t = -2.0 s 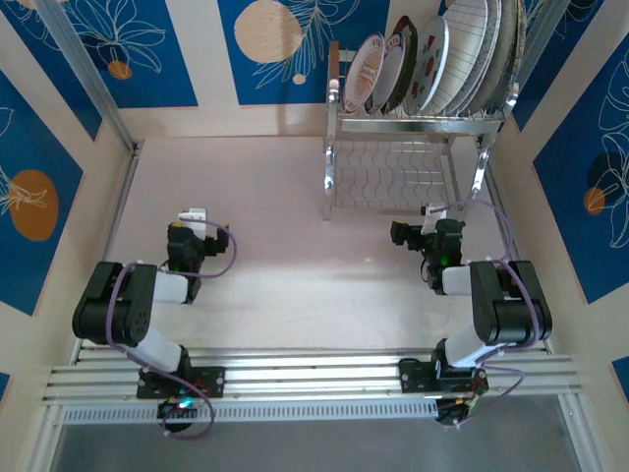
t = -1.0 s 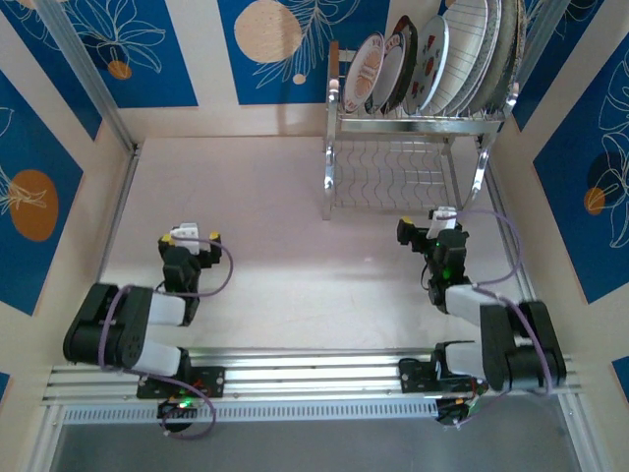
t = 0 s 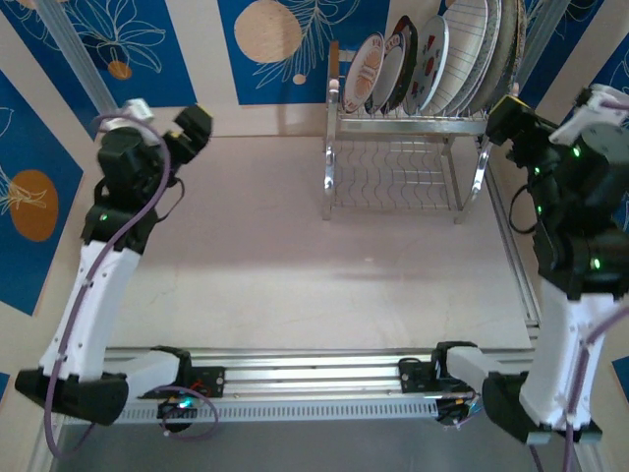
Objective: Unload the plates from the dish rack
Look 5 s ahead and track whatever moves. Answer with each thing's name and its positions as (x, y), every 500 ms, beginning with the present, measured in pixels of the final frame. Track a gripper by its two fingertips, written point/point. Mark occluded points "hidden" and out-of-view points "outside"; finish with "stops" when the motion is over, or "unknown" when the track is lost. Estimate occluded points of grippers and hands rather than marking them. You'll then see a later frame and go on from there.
robot's left gripper: (178, 136)/(203, 112) (238, 158)/(268, 147) (240, 164)/(270, 160) (241, 164)/(272, 160) (241, 164)/(272, 159) (243, 164)/(273, 158) (243, 164)/(273, 157) (249, 153)/(277, 148) (247, 104)/(270, 107) stops
robot's right gripper: (513, 102)/(564, 125) (487, 124)/(528, 141) (480, 137)/(513, 137) (489, 124)/(519, 121) (494, 111)/(517, 109) (495, 104)/(517, 101) (496, 93)/(516, 90) (497, 88)/(515, 85) (498, 83)/(513, 81) (505, 80)/(516, 79) (503, 78)/(512, 78)

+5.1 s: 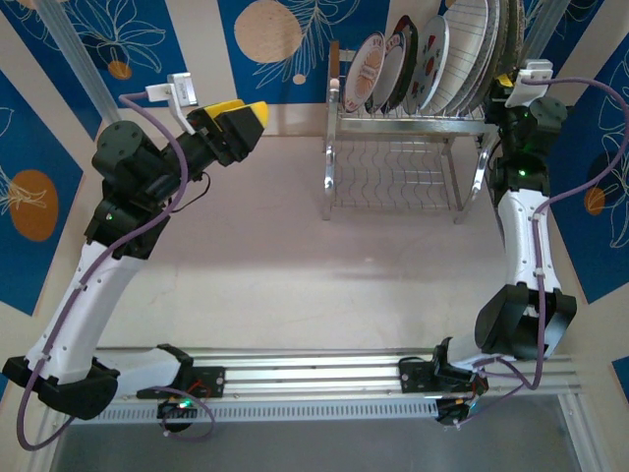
speckled plate with dark rim: (503, 51) (505, 51) (510, 51) (512, 50) (514, 49) (517, 46) (520, 44) (523, 42) (527, 39) (531, 43) (536, 47)
robot's left gripper: (244, 103)/(265, 106) (243, 105)/(264, 108) (242, 109)/(262, 111) (243, 112)/(263, 114) (242, 111)/(262, 112) (244, 111)/(263, 113) (245, 111)/(264, 113) stops
robot's right gripper: (503, 77)/(511, 77) (506, 78)/(513, 78) (510, 78)/(515, 79) (517, 75)/(522, 76) (525, 68)/(530, 69) (530, 56)/(535, 57) (547, 40)/(552, 40) (549, 38)/(553, 38) (557, 27)/(561, 27) (577, 13)/(581, 13) (589, 13)/(593, 14)

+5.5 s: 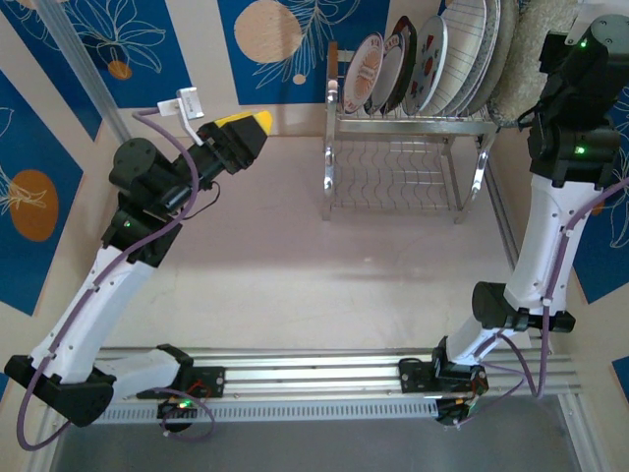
speckled plate with dark rim: (541, 51) (551, 70) (562, 98) (539, 138) (512, 181) (474, 204) (452, 200) (418, 196) (387, 198) (350, 201) (313, 201)
robot's left gripper: (252, 115)/(269, 115) (256, 118)/(272, 117) (299, 143)/(312, 137) (380, 213)/(394, 199) (420, 233)/(429, 214) (434, 230)/(439, 212) (416, 214)/(416, 207) (375, 201)/(375, 198) (346, 203)/(346, 200) (306, 204)/(306, 202) (270, 208)/(270, 205)
robot's right gripper: (601, 16)/(605, 16) (616, 36)/(621, 36) outside (598, 116)/(602, 117) (576, 156)/(580, 157) (536, 177)/(539, 178) (519, 181)/(522, 182) (482, 192)/(484, 193) (452, 193)/(453, 195) (405, 183)/(411, 192) (358, 185)/(368, 195)

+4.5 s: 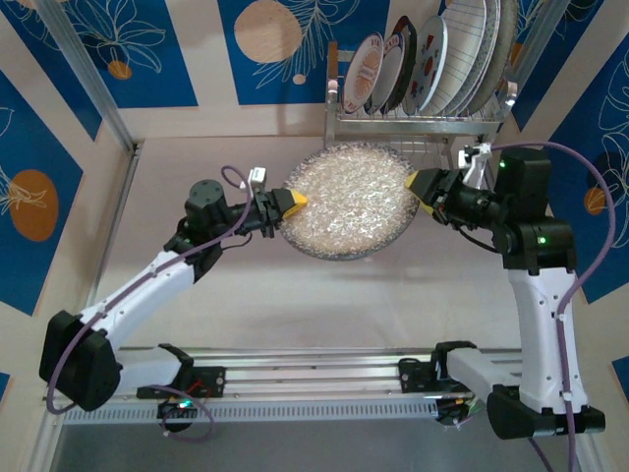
speckled plate with dark rim: (350, 201) (313, 201) (277, 195) (244, 187) (232, 184) (218, 179) (213, 183) (212, 182) (218, 180) (220, 175) (219, 172)
robot's left gripper: (306, 204)/(307, 201) (271, 208)/(271, 205) (238, 210)/(238, 207) (208, 212)/(208, 209) (207, 205)/(208, 202) (196, 200)/(196, 196) (193, 205)/(193, 202) (192, 200)/(192, 197) (199, 197)/(199, 194) (200, 194)/(200, 191) (197, 189)/(197, 186)
robot's right gripper: (405, 182)/(412, 192) (359, 185)/(368, 196) (320, 176)/(332, 186) (306, 174)/(319, 184) (310, 176)/(323, 184) (328, 186)/(340, 184) stops

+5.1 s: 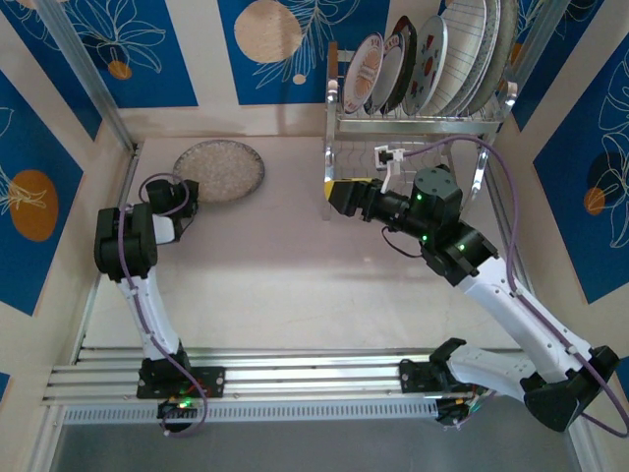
robot's left gripper: (197, 189)/(197, 184) (196, 193)/(196, 177) (193, 202)/(194, 180) (191, 212)/(195, 185) (187, 218)/(195, 188) (212, 184)/(229, 154) (248, 171)/(270, 153) (246, 165)/(267, 152) (249, 160)/(269, 148) stops
robot's right gripper: (327, 184)/(342, 182) (325, 185)/(341, 184) (327, 183)/(342, 182) (328, 183)/(345, 183) (359, 161)/(381, 160) (482, 73)/(516, 80) (487, 78)/(513, 82) (482, 86)/(505, 87) (485, 83)/(508, 83) (486, 78)/(504, 79) (488, 68)/(504, 68)

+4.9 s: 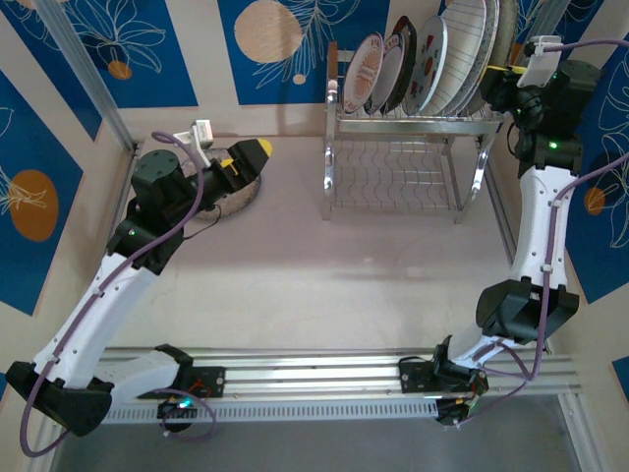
gray speckled plate: (489, 51) (489, 51) (491, 49) (493, 48) (494, 46) (501, 48) (507, 50) (513, 53) (518, 57) (524, 64) (531, 70)
robot's left gripper: (251, 159)/(269, 145) (251, 158)/(269, 145) (251, 156)/(269, 143) (251, 156)/(269, 143) (254, 157)/(271, 144) (256, 158)/(273, 145) (269, 149)/(283, 138) (272, 149)/(286, 139) (275, 150)/(288, 141) (265, 111)/(273, 107) (271, 110)/(280, 107)
robot's right gripper: (488, 69)/(505, 70) (490, 67)/(502, 67) (492, 66)/(502, 67) (499, 59)/(507, 60) (503, 58)/(511, 59) (508, 58)/(514, 59) (523, 59)/(529, 60) (545, 56)/(550, 57) (555, 57)/(560, 58) (565, 61)/(570, 62) (578, 67)/(583, 68)

